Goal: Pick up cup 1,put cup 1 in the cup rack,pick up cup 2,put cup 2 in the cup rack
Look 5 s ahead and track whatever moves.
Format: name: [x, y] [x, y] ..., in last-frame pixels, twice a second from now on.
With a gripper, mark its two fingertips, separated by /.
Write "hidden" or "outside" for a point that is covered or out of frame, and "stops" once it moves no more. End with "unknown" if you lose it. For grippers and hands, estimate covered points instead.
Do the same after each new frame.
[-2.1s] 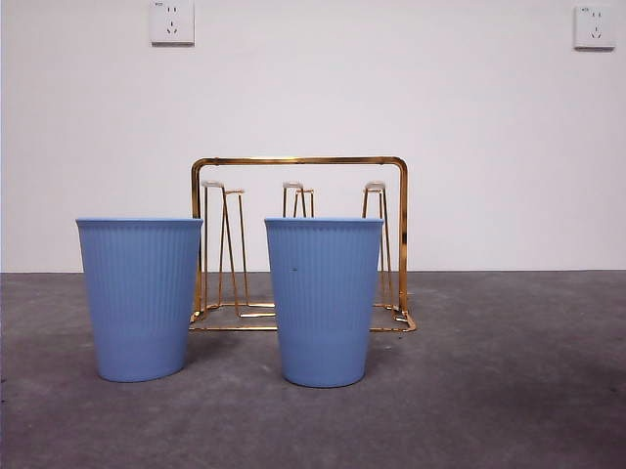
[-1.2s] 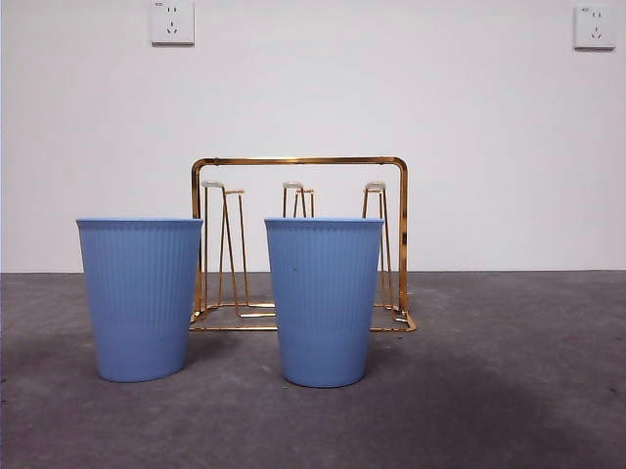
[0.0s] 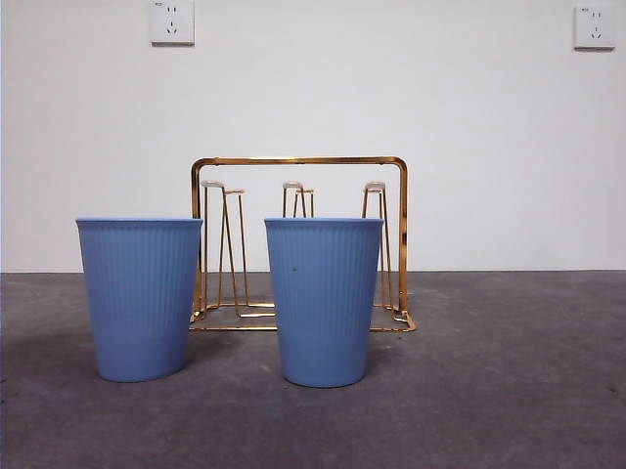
blue ribbed cup: [324, 298] [324, 298] [324, 298] [324, 298] [330, 283] [349, 238] hidden hidden hidden hidden hidden
right gripper: outside outside [410, 73]/[495, 142] [333, 218]/[417, 244] [362, 262]/[393, 275] [392, 223]/[400, 226] outside outside outside outside outside

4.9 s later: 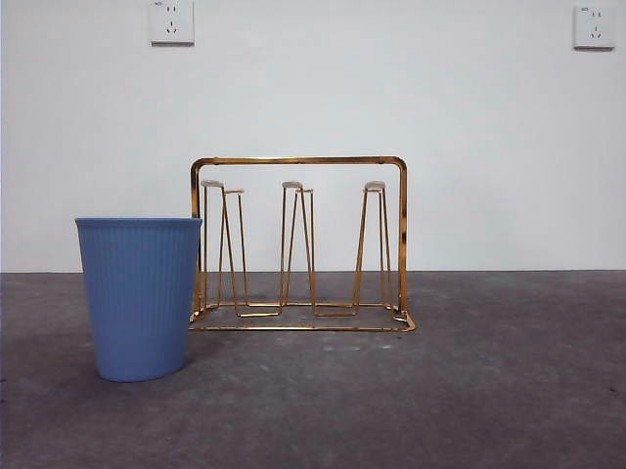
blue ribbed cup: hidden hidden hidden hidden hidden [385, 40] [378, 116] [374, 156] [378, 212] [382, 241] [379, 237]
left gripper: outside outside outside outside outside [340, 31]/[422, 14] [338, 112]/[413, 106] [336, 156]/[409, 152] [340, 212]/[413, 212] [343, 240]/[416, 238] [336, 292]/[438, 288]

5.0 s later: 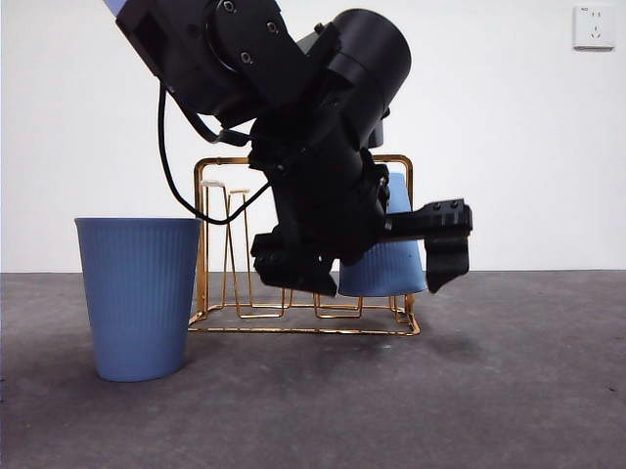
blue ribbed cup: [140, 295] [140, 295] [140, 295] [140, 295] [138, 292] [132, 278] hidden hidden hidden hidden hidden
right gripper: outside outside outside [203, 111]/[288, 174] [165, 238]/[242, 273] [186, 249]/[207, 258] outside outside outside outside outside
left gripper: [334, 293]/[433, 291] [402, 267]/[532, 221] outside outside outside outside outside outside outside outside outside

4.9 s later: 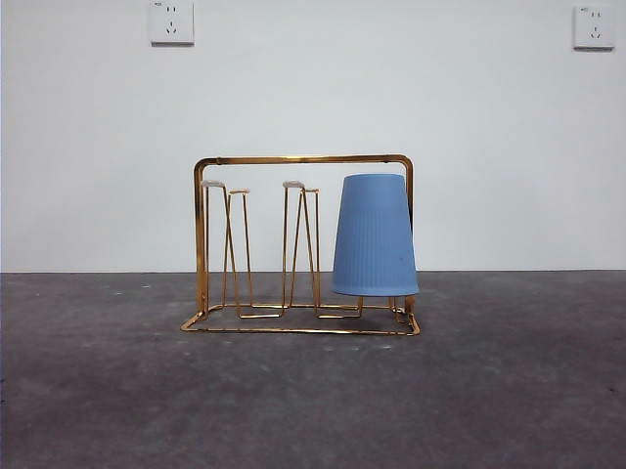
blue ribbed cup: hidden hidden hidden hidden hidden [138, 0] [169, 39] [195, 88] [212, 131] [220, 178] [219, 219]
left gripper: outside outside outside outside outside outside [151, 24]/[221, 18] [168, 71]/[232, 65] [185, 119]/[246, 113] [193, 167]/[253, 164] [191, 208]/[251, 208]

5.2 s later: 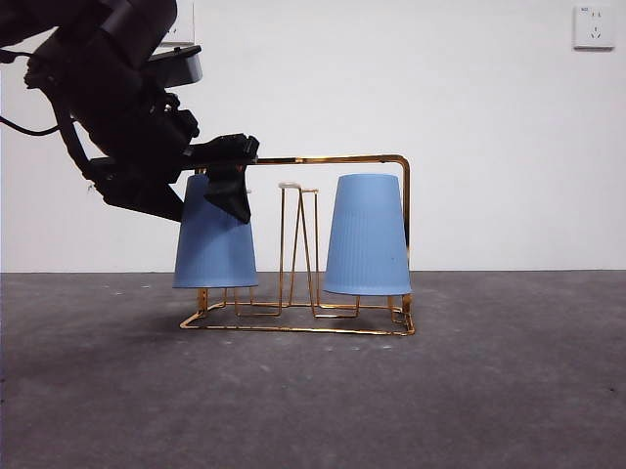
left gripper: [189, 221]/[248, 222] [184, 235]/[248, 235] [151, 284]/[236, 277] [132, 226]/[220, 185] outside outside outside outside outside outside outside

